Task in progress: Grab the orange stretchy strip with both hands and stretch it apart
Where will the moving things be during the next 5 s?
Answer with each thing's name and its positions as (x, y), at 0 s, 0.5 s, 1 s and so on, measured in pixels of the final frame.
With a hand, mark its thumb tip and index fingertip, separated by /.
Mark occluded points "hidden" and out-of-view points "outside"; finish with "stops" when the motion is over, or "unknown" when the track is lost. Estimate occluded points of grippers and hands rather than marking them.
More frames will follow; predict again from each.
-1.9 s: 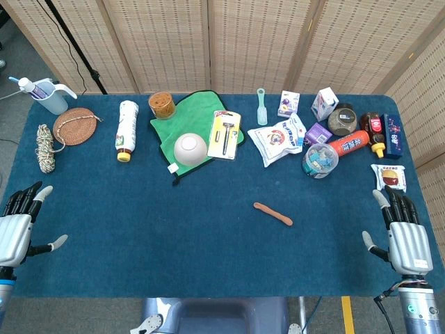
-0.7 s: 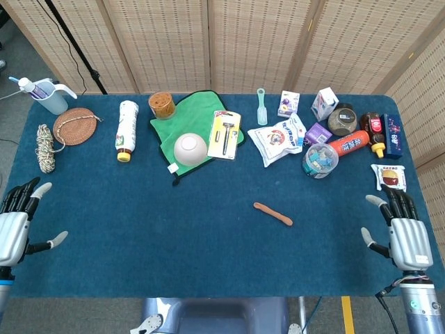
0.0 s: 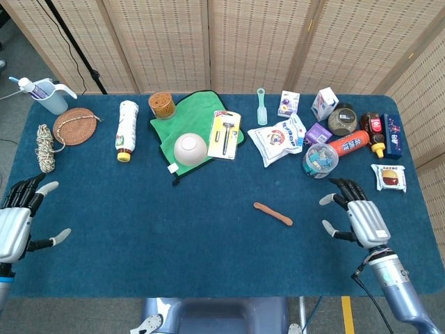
left hand: (70, 230)/(58, 183) (74, 224)/(62, 178) (71, 222)/(59, 177) (67, 224)/(55, 178) (66, 224)/(54, 178) (64, 224)/(52, 178) (65, 223)/(53, 178) (66, 223)/(53, 177) (63, 224)/(50, 178) (60, 225)/(46, 179) (56, 225)/(41, 179)
right hand: (323, 221)/(321, 202) (299, 223)/(296, 209) (286, 224)/(282, 212) (281, 226)/(277, 213) (281, 226)/(277, 213) (282, 224)/(279, 212) (287, 224)/(284, 212) (291, 224)/(289, 212) (293, 223)/(291, 212) (289, 221)/(288, 214) (286, 219)/(284, 213)

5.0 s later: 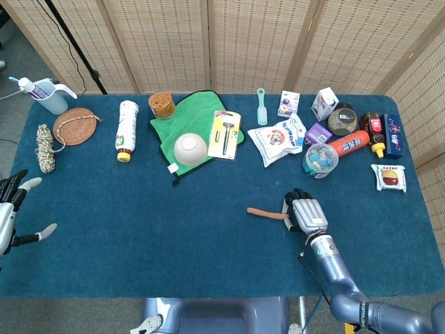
orange stretchy strip: (268, 214) (266, 214) (263, 218) (257, 221) (246, 226) (239, 226) (235, 224) stops
left hand: (56, 225)/(41, 179) (54, 224)/(38, 179) (86, 228)/(81, 190) (124, 230)/(128, 198) (167, 231)/(175, 203) (190, 235)/(200, 210) (208, 238)/(216, 216) (216, 235)/(222, 219) (217, 231)/(222, 218) stops
right hand: (286, 219)/(284, 213) (284, 220)/(282, 214) (282, 222)/(279, 216) (277, 224)/(274, 219) (266, 225)/(263, 220) (259, 223)/(255, 219) (255, 221)/(251, 216) stops

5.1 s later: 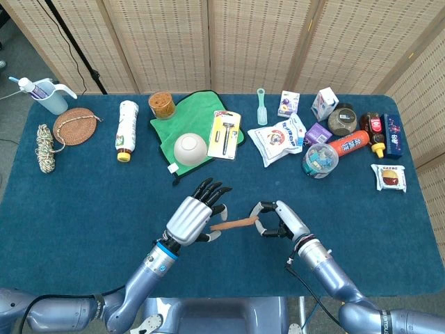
orange stretchy strip: (234, 223) (235, 223) (237, 222) (237, 221) (239, 218) (240, 217) (239, 216) (237, 211) (231, 204) (223, 197) (214, 192)
left hand: (220, 232)/(225, 219) (221, 232)/(225, 220) (222, 229)/(225, 219) (222, 227)/(223, 220) (221, 225)/(222, 219) (220, 224)/(221, 217) (218, 222)/(218, 215) (208, 215)/(208, 208) (187, 200)/(186, 193) (160, 188)/(159, 181) (136, 179)/(134, 172)
right hand: (256, 221)/(251, 216) (257, 219)/(252, 215) (258, 219)/(253, 214) (260, 219)/(254, 214) (263, 216)/(259, 212) (265, 215)/(261, 211) (266, 215)/(261, 211) (271, 213)/(267, 209) (283, 212)/(278, 208) (293, 212)/(288, 208) (301, 212)/(296, 207)

